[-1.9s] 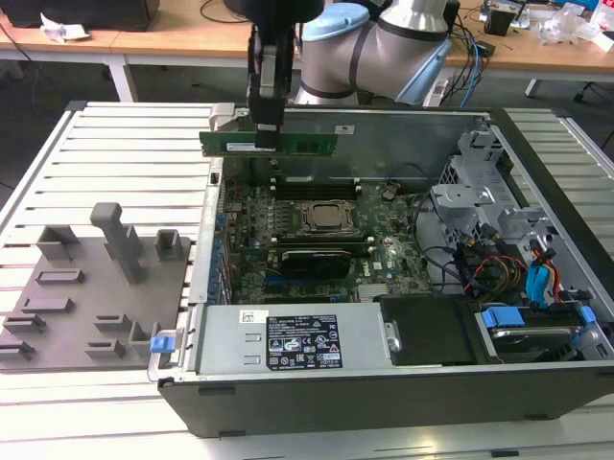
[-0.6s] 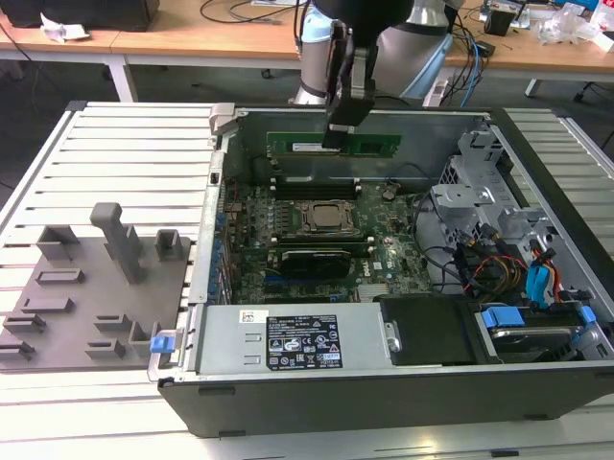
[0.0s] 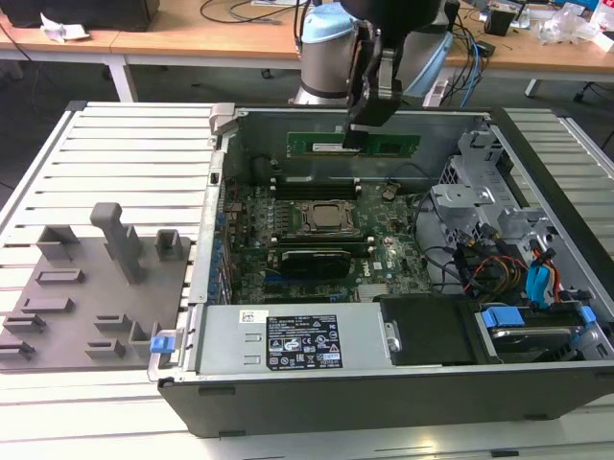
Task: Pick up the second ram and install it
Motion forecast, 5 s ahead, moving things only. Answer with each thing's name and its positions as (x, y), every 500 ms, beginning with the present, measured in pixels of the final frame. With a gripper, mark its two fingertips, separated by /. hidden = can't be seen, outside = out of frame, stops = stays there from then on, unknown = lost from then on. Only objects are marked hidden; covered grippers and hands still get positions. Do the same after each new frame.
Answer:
green RAM stick: (353, 145) (378, 145) (389, 146) (390, 148) (387, 156) (384, 164) (382, 172) (379, 180) (377, 181) stops
gripper: (352, 149)/(351, 143) (377, 149)/(376, 143) (388, 150)/(387, 144) (388, 151)/(387, 146) (386, 159)/(385, 153) (383, 167)/(383, 161) (381, 175)/(380, 169) (379, 182)/(378, 177) (377, 184)/(376, 179) stops

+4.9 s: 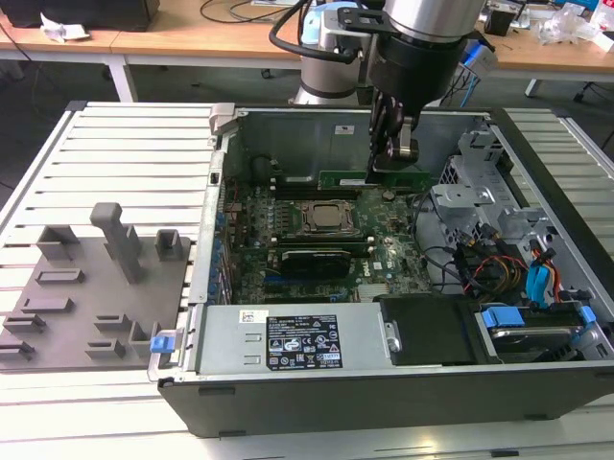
green RAM stick: (374, 180) (374, 180) (374, 181) (373, 182) (372, 185) (371, 187) (370, 190) (369, 193) (368, 195) (367, 197) (366, 200)
gripper: (374, 183)/(373, 177) (374, 183)/(373, 177) (374, 184)/(373, 178) (373, 185)/(372, 179) (372, 188)/(371, 182) (371, 191)/(370, 185) (370, 193)/(369, 188) (369, 196)/(368, 191) (368, 199)/(367, 193) (367, 201)/(366, 196) (366, 204)/(365, 198)

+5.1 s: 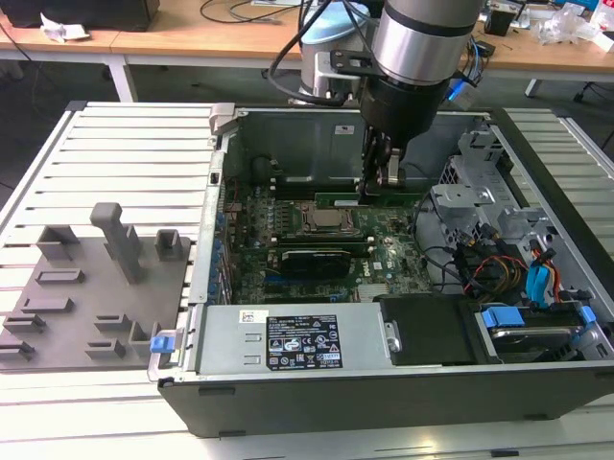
green RAM stick: (366, 200) (365, 204) (355, 205) (346, 203) (343, 204) (340, 204) (337, 206) (336, 210) (336, 215) (335, 218) (329, 225)
gripper: (366, 204)/(365, 198) (365, 208)/(364, 202) (354, 208)/(354, 203) (346, 206)/(346, 201) (343, 206)/(343, 202) (339, 207)/(339, 202) (337, 209)/(337, 204) (336, 213)/(336, 208) (336, 218)/(336, 213) (335, 221)/(335, 217) (329, 228)/(329, 223)

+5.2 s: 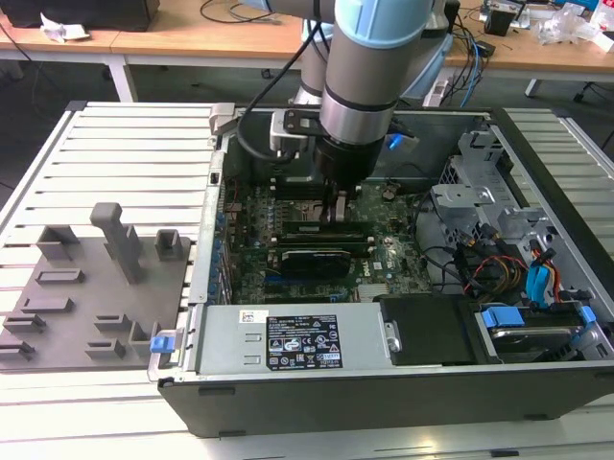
gripper: (327, 231)/(327, 226) (325, 234)/(325, 229) (324, 236)/(324, 231) (325, 237)/(324, 231) (325, 239)/(324, 230) (325, 239)/(324, 229) (326, 233)/(325, 223) (326, 228)/(326, 218) (327, 223)/(326, 213) (327, 218)/(327, 207) (335, 220)/(335, 210)

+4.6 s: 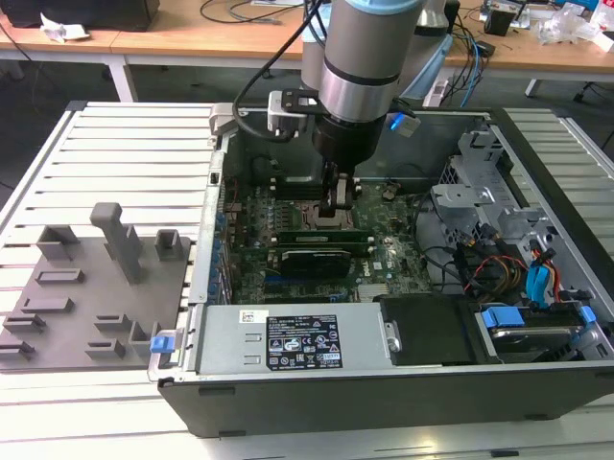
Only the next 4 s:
gripper: (327, 217)/(327, 206) (338, 220)/(337, 211) (348, 224)/(347, 217) (358, 228)/(358, 222) (356, 230)/(356, 225) (346, 230)/(345, 226) (335, 231)/(335, 227) (325, 232)/(325, 228) (319, 233)/(319, 228)

